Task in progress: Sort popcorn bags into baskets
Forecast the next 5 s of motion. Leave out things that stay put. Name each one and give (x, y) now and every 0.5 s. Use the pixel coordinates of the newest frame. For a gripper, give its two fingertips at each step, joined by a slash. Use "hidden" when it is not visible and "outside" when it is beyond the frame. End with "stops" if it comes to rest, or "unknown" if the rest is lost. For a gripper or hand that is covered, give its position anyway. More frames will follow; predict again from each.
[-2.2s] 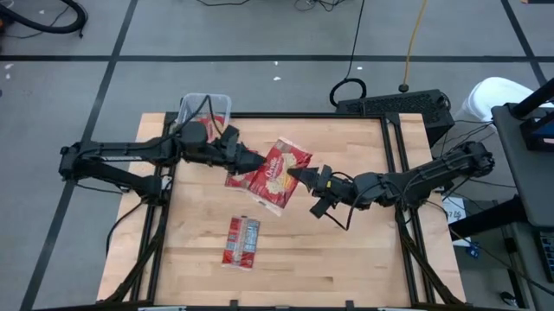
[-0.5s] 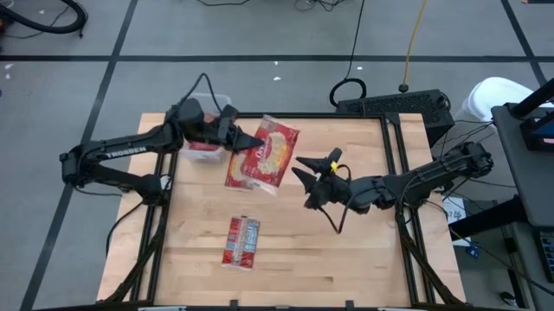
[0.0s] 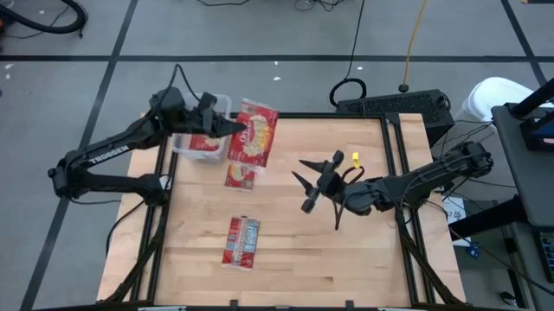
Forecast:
red popcorn bag: (253, 135) (241, 115) (228, 105) (210, 110) (203, 113) (201, 117) (200, 120) (197, 127) (200, 130) (206, 129) (207, 132)
robot's left gripper: (246, 127)/(246, 127) (233, 109)/(233, 109) (220, 101)/(221, 101) (205, 104)/(206, 104) (199, 108)/(199, 109) (197, 115)/(198, 115) (198, 112)/(199, 113) (193, 124)/(194, 124) (199, 121)/(200, 121) (203, 122)/(205, 122) (197, 124)/(204, 125)
robot's right gripper: (293, 170)/(299, 160) (299, 164)/(305, 158) (299, 180)/(304, 177) (299, 178)/(304, 176) (299, 177)/(304, 175) (299, 176)/(304, 174) (299, 174)/(304, 172) (299, 169)/(304, 167) stops

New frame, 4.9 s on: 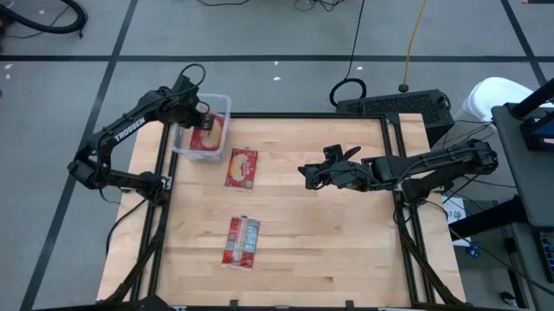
red popcorn bag: (241, 169) (241, 169) (241, 169) (241, 169) (241, 169) (241, 169) (249, 177) (265, 194) (269, 199) (270, 200) (277, 202)
robot's left gripper: (198, 124)/(204, 125) (202, 130)/(210, 132) (213, 146)/(216, 149) (218, 172)/(221, 176) (241, 181)/(245, 183) (248, 173)/(253, 175) (250, 179)/(255, 181) (263, 209)/(265, 212) (257, 212)/(258, 212) (257, 216)/(257, 216) (256, 204)/(257, 204)
robot's right gripper: (299, 169)/(305, 167) (299, 169)/(305, 167) (301, 167)/(307, 165) (304, 190)/(310, 188) (310, 215)/(315, 212) (316, 230)/(320, 225) (319, 236)/(323, 231) (318, 234)/(322, 229) (307, 204)/(312, 202) (278, 181)/(282, 180) (289, 207)/(289, 206)

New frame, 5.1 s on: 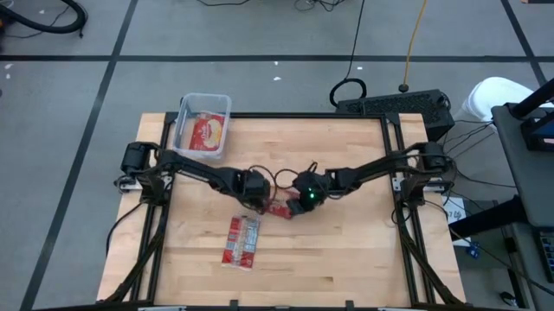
red popcorn bag: (279, 202) (279, 203) (279, 203) (283, 204) (285, 202) (292, 177) (294, 162) (292, 158) (292, 166) (291, 183) (292, 179)
robot's left gripper: (256, 197)/(256, 197) (260, 196)/(261, 197) (261, 203)/(262, 204) (266, 207)/(268, 207) (268, 202)/(269, 202) (268, 180)/(269, 180) (278, 169)/(283, 169) (284, 159)/(287, 160) (287, 169)/(287, 169) (285, 184)/(286, 184) (283, 168)/(284, 168)
robot's right gripper: (290, 213)/(290, 213) (292, 196)/(294, 195) (289, 201)/(297, 198) (286, 209)/(292, 206) (288, 208)/(289, 208) (296, 189)/(296, 188) (304, 166)/(304, 166) (298, 167)/(298, 167) (299, 174)/(299, 173) stops

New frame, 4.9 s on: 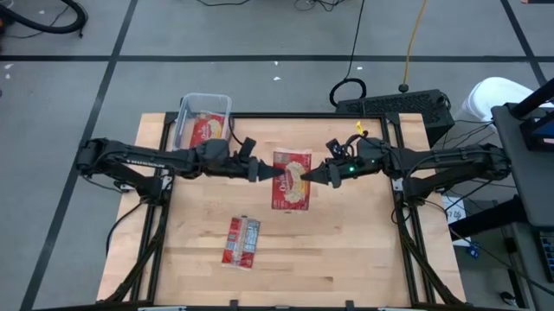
red popcorn bag: (292, 180) (293, 175) (293, 176) (293, 175) (293, 171) (293, 169) (274, 148) (243, 123) (222, 116) (212, 115) (209, 121)
robot's left gripper: (285, 173)/(286, 173) (279, 170)/(281, 173) (280, 173)/(281, 175) (281, 170)/(282, 173) (282, 171)/(283, 174) (285, 171)/(285, 171) (268, 150)/(268, 150) (237, 122)/(237, 122) (217, 121)/(218, 121) (205, 114)/(205, 113) (204, 119)/(204, 119)
robot's right gripper: (301, 178)/(301, 177) (302, 174)/(302, 174) (302, 174)/(302, 174) (302, 173)/(302, 173) (302, 170)/(302, 169) (302, 168)/(302, 168) (301, 156)/(302, 155) (302, 156)/(303, 155) (302, 155)/(304, 154) stops

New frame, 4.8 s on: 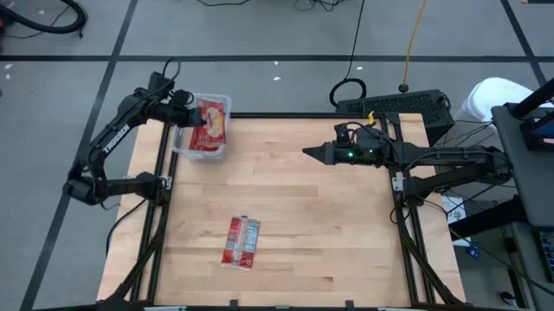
red popcorn bag: (241, 243) (241, 243) (241, 243) (241, 243) (241, 243) (241, 243) (241, 243) (241, 243) (259, 241) (272, 240) (275, 242)
robot's left gripper: (205, 123)/(206, 123) (195, 112)/(196, 112) (200, 120)/(201, 121) (195, 119)/(199, 120) (197, 122)/(202, 124) (208, 141)/(212, 145) (213, 193)/(217, 197) (225, 235)/(229, 240) (237, 241)/(242, 245) (254, 234)/(258, 238) (266, 233)/(269, 237)
robot's right gripper: (303, 151)/(305, 150) (303, 150)/(305, 150) (303, 148)/(306, 148) (303, 148)/(305, 148) (303, 147)/(306, 147) (303, 151)/(305, 151) (305, 184)/(307, 183) (308, 214)/(311, 212) (304, 227)/(307, 225) (303, 230)/(307, 228) (288, 242)/(295, 241)

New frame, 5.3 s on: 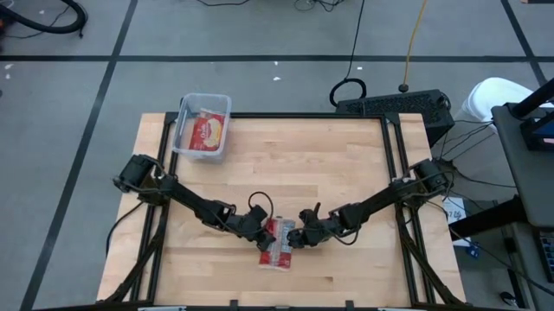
red popcorn bag: (277, 244) (280, 244) (280, 239) (279, 235) (287, 219) (307, 187) (305, 178) (303, 169) (301, 165) (297, 171) (292, 168)
robot's left gripper: (271, 237)/(275, 241) (272, 239)/(276, 242) (273, 237)/(277, 241) (273, 243)/(276, 246) (264, 220)/(266, 224) (257, 196)/(260, 199) (263, 196)/(266, 194) (247, 155)/(246, 151) (259, 163)/(260, 153) (285, 174)/(281, 159) (283, 172)/(280, 164)
robot's right gripper: (288, 244)/(295, 242) (285, 235)/(291, 233) (283, 234)/(285, 234) (283, 237)/(283, 237) (291, 217)/(291, 217) (317, 186)/(317, 186) (312, 176)/(312, 176) (317, 160)/(317, 160) (304, 175)/(304, 175) (303, 176)/(303, 176) (297, 172)/(297, 172)

